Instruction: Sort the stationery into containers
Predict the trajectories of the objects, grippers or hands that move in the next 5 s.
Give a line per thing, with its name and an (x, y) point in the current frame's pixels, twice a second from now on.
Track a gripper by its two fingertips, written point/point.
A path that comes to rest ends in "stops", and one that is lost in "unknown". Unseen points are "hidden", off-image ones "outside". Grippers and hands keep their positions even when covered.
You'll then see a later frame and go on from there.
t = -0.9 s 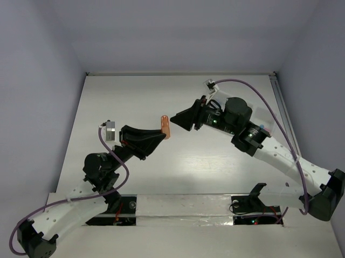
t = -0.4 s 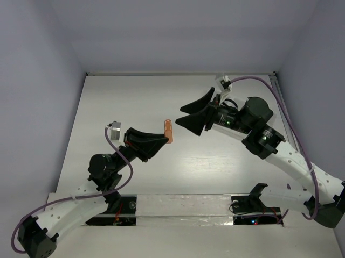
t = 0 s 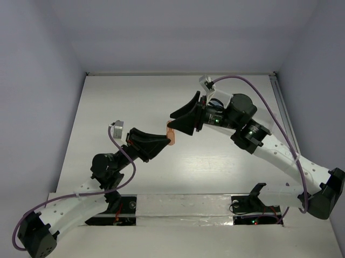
orange highlighter: (170, 133) (171, 133) (173, 134) (177, 136) (177, 138) (178, 151) (184, 158) (242, 114) (265, 123) (265, 126) (266, 126)
robot's left gripper: (169, 137)/(169, 138) (169, 136)/(170, 138) (172, 136)/(172, 138) (175, 137)/(176, 139) (174, 139)/(175, 140) (164, 125)/(164, 126) (150, 116)/(151, 116) (159, 138)/(169, 146) (153, 141)/(163, 151) (149, 139)/(160, 147) (100, 117)/(114, 131)
robot's right gripper: (168, 124)/(170, 116) (168, 123)/(168, 122) (169, 127)/(169, 126) (174, 129)/(174, 128) (175, 132)/(175, 131) (173, 147)/(174, 146) (175, 152)/(176, 151) (250, 106)/(252, 106) (271, 115)/(272, 116) (263, 96)/(277, 107) (297, 121)/(321, 118)

